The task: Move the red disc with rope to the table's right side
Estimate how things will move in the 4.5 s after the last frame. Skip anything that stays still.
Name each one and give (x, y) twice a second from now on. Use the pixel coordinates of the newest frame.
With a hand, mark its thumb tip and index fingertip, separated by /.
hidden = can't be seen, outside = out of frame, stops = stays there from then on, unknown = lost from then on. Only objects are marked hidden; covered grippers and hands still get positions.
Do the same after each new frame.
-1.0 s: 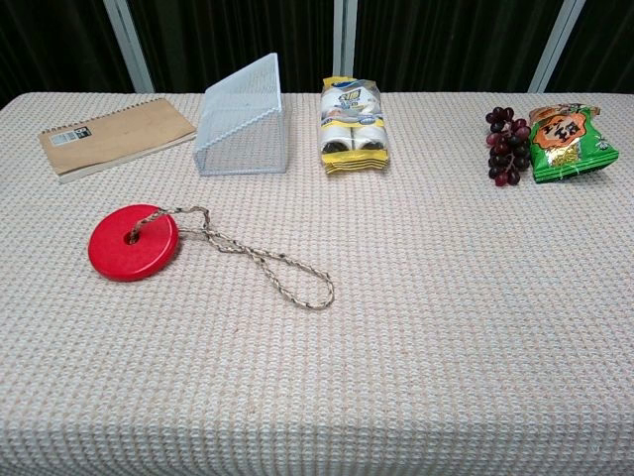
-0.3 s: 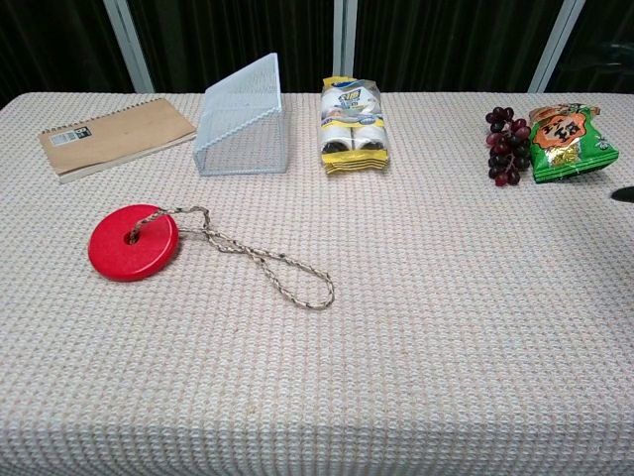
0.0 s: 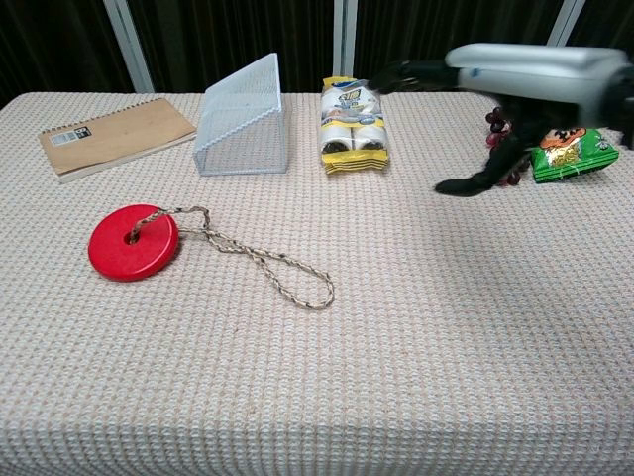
red disc with rope: (134, 242) (134, 242) (134, 242) (134, 242) (135, 242) (156, 241) (245, 237) (483, 239) (574, 248) (617, 246)
robot hand: (436, 188)/(369, 86) (282, 209)/(236, 142) (218, 227)/(178, 164) (209, 241)/(168, 180) (210, 234)/(174, 191) (243, 186)/(230, 201) (356, 101)/(344, 123) (620, 67)/(600, 96) outside outside

